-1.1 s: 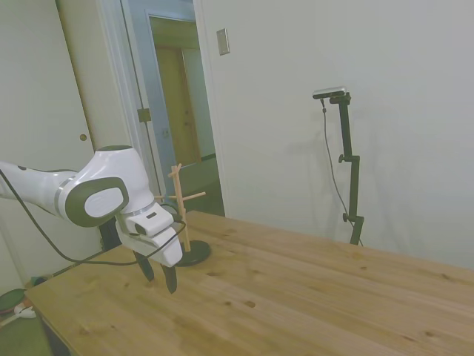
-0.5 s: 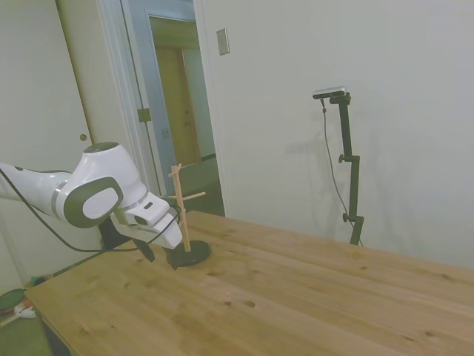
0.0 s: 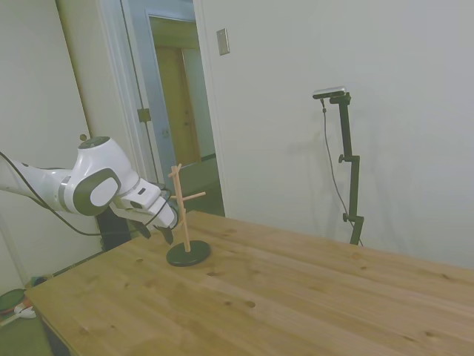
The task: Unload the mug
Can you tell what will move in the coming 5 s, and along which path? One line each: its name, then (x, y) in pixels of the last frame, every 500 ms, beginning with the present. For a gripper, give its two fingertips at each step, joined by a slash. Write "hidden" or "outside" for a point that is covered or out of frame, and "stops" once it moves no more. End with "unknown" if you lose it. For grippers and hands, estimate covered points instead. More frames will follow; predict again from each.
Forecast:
gripper: (169, 244)/(148, 239) (174, 240)/(153, 235) (166, 227)/(145, 225) (165, 218)/(145, 218) (167, 220)/(147, 221) (166, 218)/(149, 218) (163, 218)/(154, 218) (158, 218)/(158, 218) (158, 217)/(158, 217) (156, 215)/(156, 215) (156, 212)/(156, 212)

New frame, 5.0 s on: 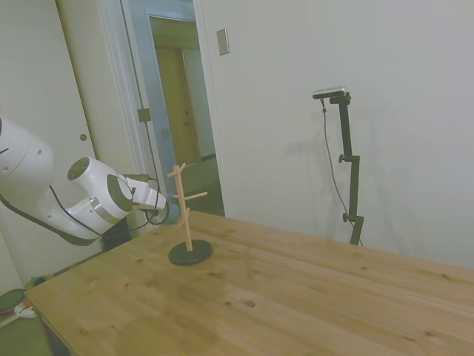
blue enamel mug: (163, 210) (160, 208) (155, 207) (148, 206) (145, 207) (142, 208) (147, 214) (185, 238) (207, 272) (213, 286) (210, 286)
gripper: (156, 212)/(156, 212) (152, 208)/(152, 208) (147, 208)/(147, 208) (139, 208)/(139, 208) (129, 214)/(129, 214) (114, 226)/(114, 226) (127, 210)/(127, 210) (171, 236)/(171, 236) (196, 271)/(196, 271) (202, 284)/(202, 284) (201, 283)/(200, 282)

